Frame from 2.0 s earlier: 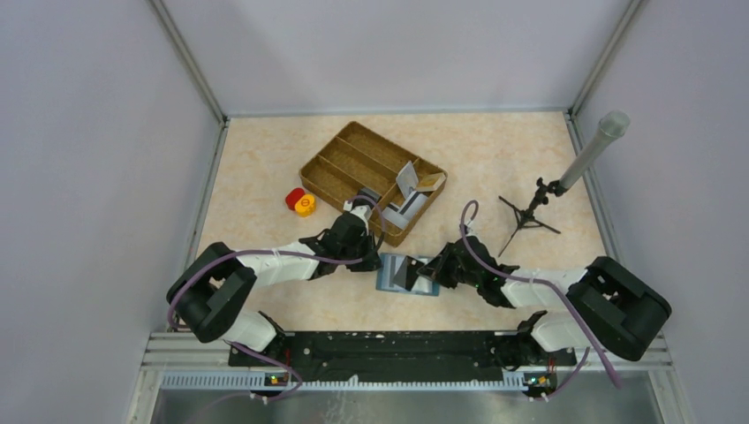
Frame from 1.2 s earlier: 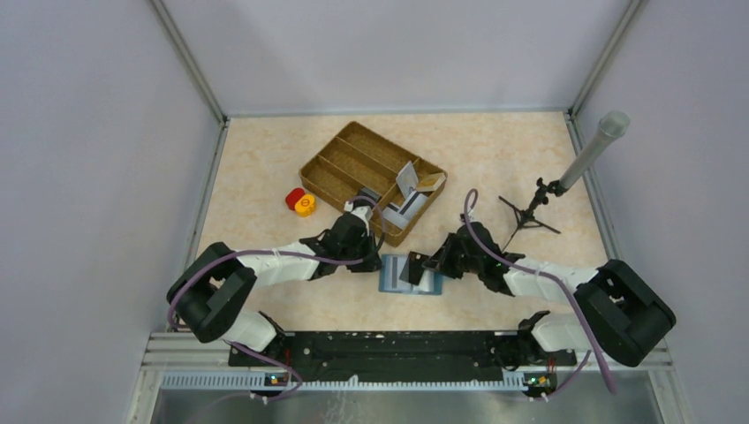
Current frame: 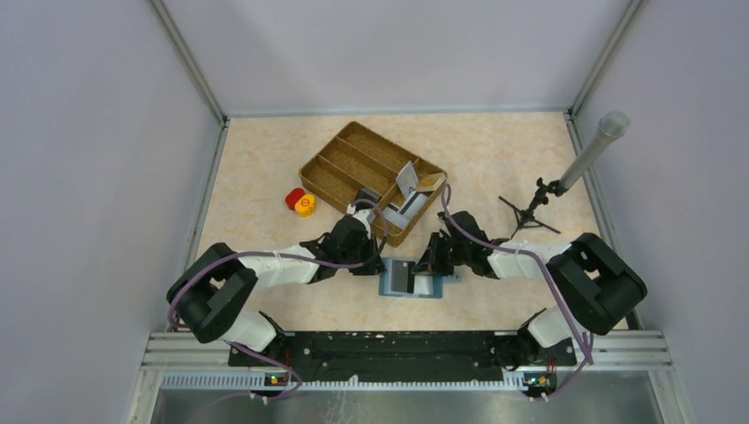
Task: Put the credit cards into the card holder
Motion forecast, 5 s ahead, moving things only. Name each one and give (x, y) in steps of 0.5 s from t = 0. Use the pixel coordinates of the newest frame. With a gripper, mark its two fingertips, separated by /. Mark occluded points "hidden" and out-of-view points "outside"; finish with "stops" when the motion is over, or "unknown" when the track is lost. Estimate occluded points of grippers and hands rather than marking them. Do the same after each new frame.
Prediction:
robot's right gripper: (413, 272)/(413, 272) (407, 269)/(413, 270) (413, 273)/(418, 274) (412, 281)/(415, 281) (407, 280)/(408, 280) (401, 275)/(402, 276) (429, 234)/(442, 237) (474, 265)/(486, 268) (452, 269)/(462, 271) (424, 267)/(434, 267) (404, 269)/(415, 272)

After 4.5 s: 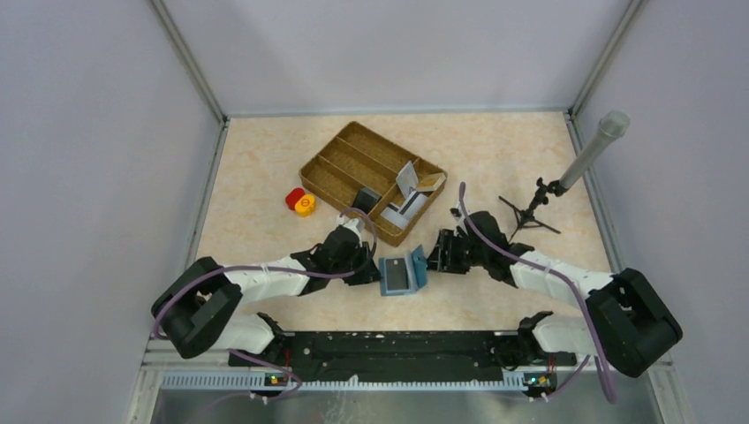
blue card holder: (404, 272) (400, 272) (395, 273) (393, 267) (399, 247) (402, 248) (398, 249) hidden (395, 255) (396, 261) (397, 264)
robot's left gripper: (377, 278)/(382, 277) (379, 277)/(383, 277) (380, 277)/(382, 277) (374, 276)/(378, 276) (362, 231)/(379, 228) (380, 232)/(400, 225) (387, 233)/(402, 226) (392, 233)/(392, 233) (379, 237)/(380, 237) (386, 247)/(387, 247) (383, 245)/(392, 249)
robot's right gripper: (423, 267)/(433, 268) (404, 269)/(414, 271) (396, 268)/(404, 272) (397, 272)/(397, 272) (405, 240)/(406, 240) (405, 246)/(406, 246) (397, 248)/(399, 247) (392, 254)/(406, 246) (406, 246)/(431, 236) (402, 267)/(409, 261) (403, 264)/(403, 264)

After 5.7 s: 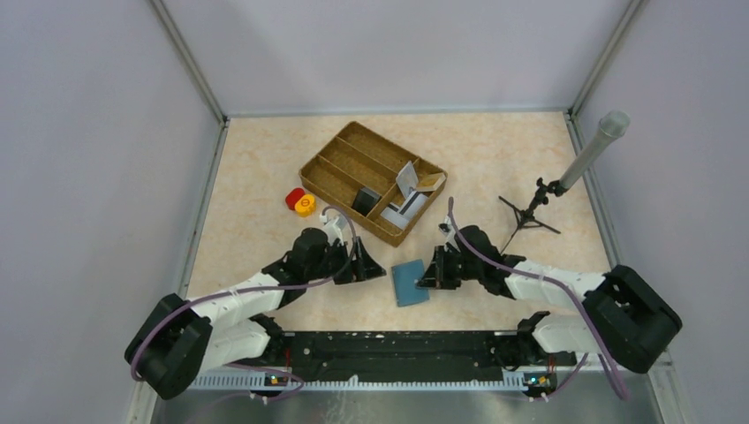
robot's left gripper: (366, 275)/(385, 271) (368, 282)/(387, 278) (371, 282)/(391, 277) (374, 280)/(392, 276) (378, 281)/(390, 278) (383, 281)/(390, 280) stops
robot's right gripper: (417, 285)/(418, 285) (408, 277)/(422, 276) (423, 268)/(431, 267) (425, 270)/(428, 270) (423, 270)/(423, 270) (423, 271)/(423, 271) (412, 276)/(412, 276) (404, 277)/(404, 277) (402, 279)/(402, 279) (401, 281)/(401, 281) (401, 270)/(411, 267)

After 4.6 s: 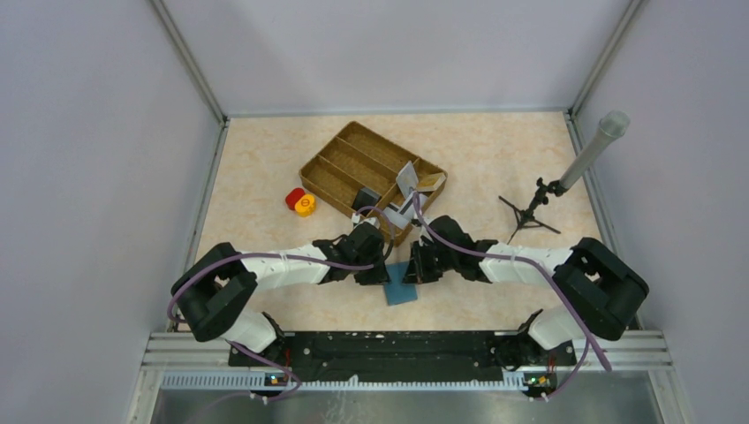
robot's right gripper: (402, 282)/(402, 282) (404, 270)/(415, 268) (408, 273)/(416, 271) (414, 273)/(416, 273) (411, 274)/(411, 274) (403, 277)/(403, 277) (402, 278)/(402, 278) (399, 278)/(399, 278) (402, 282)/(402, 282) (405, 278)/(413, 275) (404, 277)/(411, 274)

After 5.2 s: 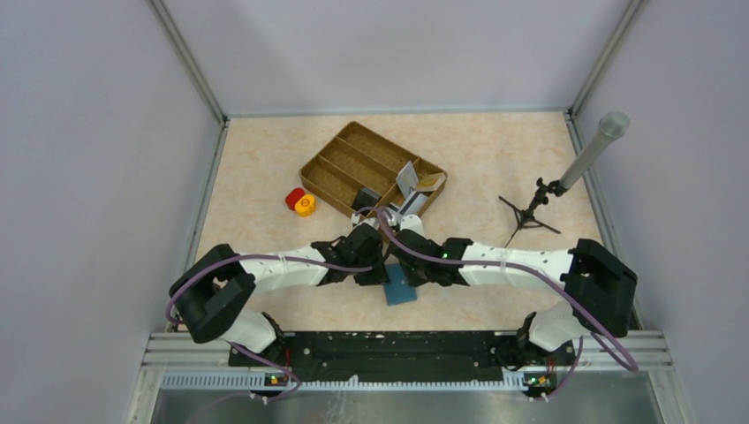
robot's right gripper: (407, 276)/(412, 274) (411, 277)/(411, 277) (404, 279)/(404, 279) stops

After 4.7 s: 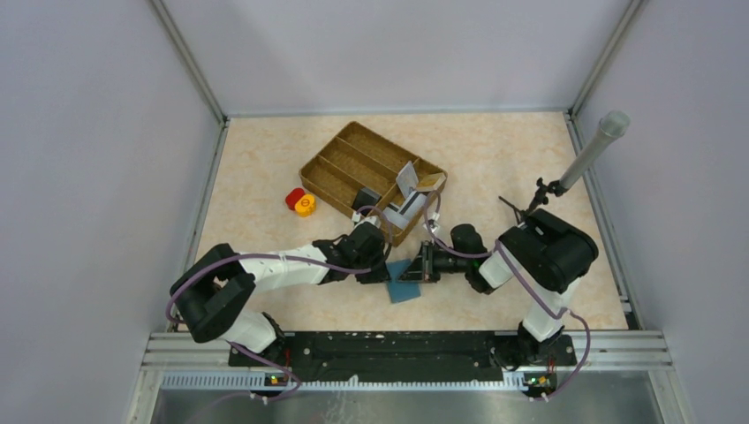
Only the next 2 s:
robot's left gripper: (386, 278)/(389, 278) (380, 275)/(388, 274) (337, 245)/(366, 238) (281, 227)/(310, 215) (253, 211)/(288, 204)
robot's right gripper: (400, 281)/(400, 281) (403, 278)/(403, 278) (411, 264)/(418, 263) (459, 231)/(481, 232) (492, 210)/(516, 214)

